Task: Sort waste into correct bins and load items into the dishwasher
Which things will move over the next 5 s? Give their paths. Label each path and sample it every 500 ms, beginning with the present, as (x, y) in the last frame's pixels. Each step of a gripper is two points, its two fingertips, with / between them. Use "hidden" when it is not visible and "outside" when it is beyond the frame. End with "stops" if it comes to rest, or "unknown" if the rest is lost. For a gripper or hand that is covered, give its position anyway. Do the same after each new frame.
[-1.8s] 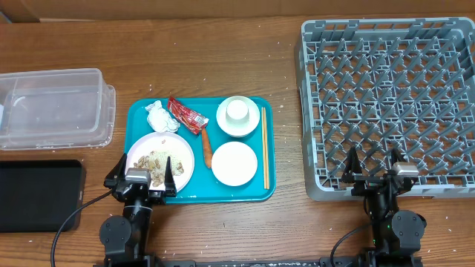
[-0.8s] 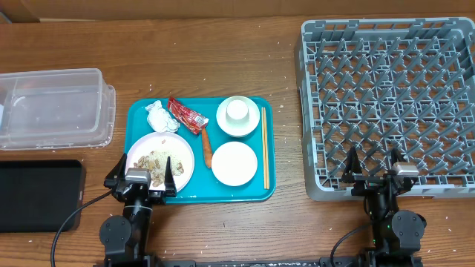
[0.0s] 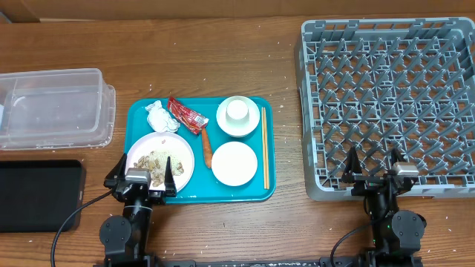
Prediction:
robot's left gripper: (127, 155)/(168, 158) (127, 155)/(168, 158) (127, 155)/(168, 158) (127, 155)/(168, 158) (127, 155)/(168, 158) (127, 155)/(168, 158) (127, 155)/(168, 158) (127, 155)/(168, 158) (127, 155)/(168, 158) (131, 153)/(171, 157) (152, 147)/(191, 164)

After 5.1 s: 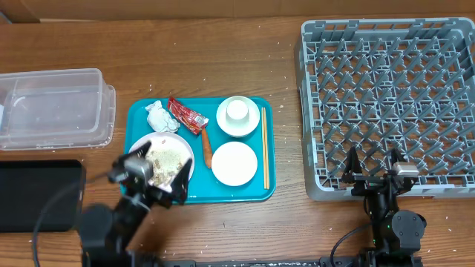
large pink plate: (160, 165) (160, 165) (160, 165) (160, 165) (160, 165) (159, 165) (156, 165) (153, 165) (148, 161) (140, 161) (121, 152)
rice and peanut scraps: (159, 168) (159, 168) (159, 168) (159, 168) (159, 168) (158, 168) (156, 169) (152, 170) (148, 165) (139, 166) (118, 158)
robot's left gripper: (150, 140)/(189, 155) (153, 115)/(186, 118) (149, 143)/(187, 131) (168, 155)/(201, 145) (179, 151)/(199, 145) (180, 151)/(196, 146) (185, 152)/(190, 150) (185, 157)/(185, 157) (183, 149)/(183, 149) (178, 152)/(178, 152) (162, 153)/(162, 153)

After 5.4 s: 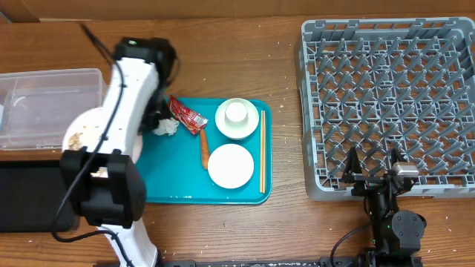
large pink plate: (102, 143) (74, 154) (47, 165) (19, 177) (23, 174) (22, 172) (27, 162) (35, 157) (79, 143) (130, 135) (149, 152)
rice and peanut scraps: (98, 149) (76, 164) (53, 180) (31, 195) (38, 202) stops
robot's left gripper: (141, 135)/(141, 135) (89, 132)/(90, 132) (34, 139)/(34, 139) (22, 145)/(22, 145) (15, 148)/(15, 148) outside outside (1, 144)/(1, 144) (35, 116)/(35, 116) (176, 117)/(176, 117) (184, 146)/(184, 146)

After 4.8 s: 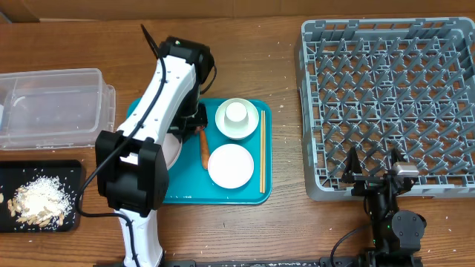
large pink plate: (146, 142) (152, 167) (157, 165) stops
red wrapper: (187, 116) hidden hidden (187, 116) (187, 116) (187, 116) (187, 116) (187, 116) (187, 116) (183, 107) (123, 82)
robot's left gripper: (182, 142)/(182, 142) (184, 157)/(187, 157) (184, 153)/(185, 153) (192, 126)/(207, 124) (170, 111)/(179, 109) (167, 111)/(202, 102) (162, 102)/(181, 94) (181, 121)/(194, 115) (181, 124)/(193, 119) (184, 120)/(184, 120) (104, 68)/(104, 68)

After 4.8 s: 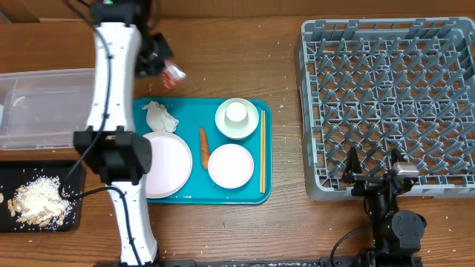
red wrapper: (166, 70) (59, 100) hidden hidden hidden (62, 118) (59, 120) stops
crumpled white napkin: (160, 119) (160, 119) (160, 119) (158, 108) (156, 96) (154, 85) (89, 98) (46, 125) stops
robot's left gripper: (157, 71)/(157, 71) (34, 102)/(51, 77) (88, 89)/(118, 64) (150, 113)/(183, 103) (147, 123)/(174, 115) (150, 86)/(150, 86) (17, 88)/(45, 66) (25, 105)/(48, 71) (57, 95)/(78, 60) stops
robot's right gripper: (352, 148)/(392, 149) (352, 148)/(392, 149) (352, 148)/(392, 149) (352, 148)/(392, 149) (352, 148)/(392, 149) (352, 148)/(392, 149) (352, 148)/(392, 149) (352, 148)/(392, 149) (334, 164)/(365, 141) (340, 150)/(360, 134) (215, 130)/(248, 124)

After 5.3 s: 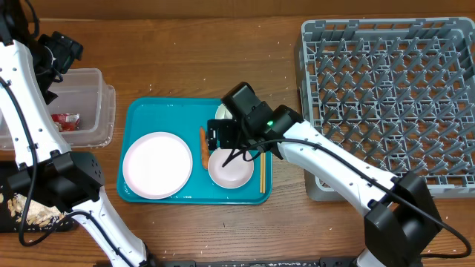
small pink bowl: (231, 166) (231, 166) (231, 166) (236, 167) (237, 168) (237, 165) (286, 130) (354, 98) (408, 77) (407, 92) (419, 102)
robot's right gripper: (207, 139)/(241, 139) (201, 155)/(230, 159) (209, 160)/(229, 165) (213, 160)/(224, 163) (215, 161)/(225, 163) (219, 163)/(220, 163) (257, 122)/(257, 122) (409, 65)/(409, 65) (412, 62)/(412, 62) (409, 78)/(409, 78) (461, 92)/(469, 110)

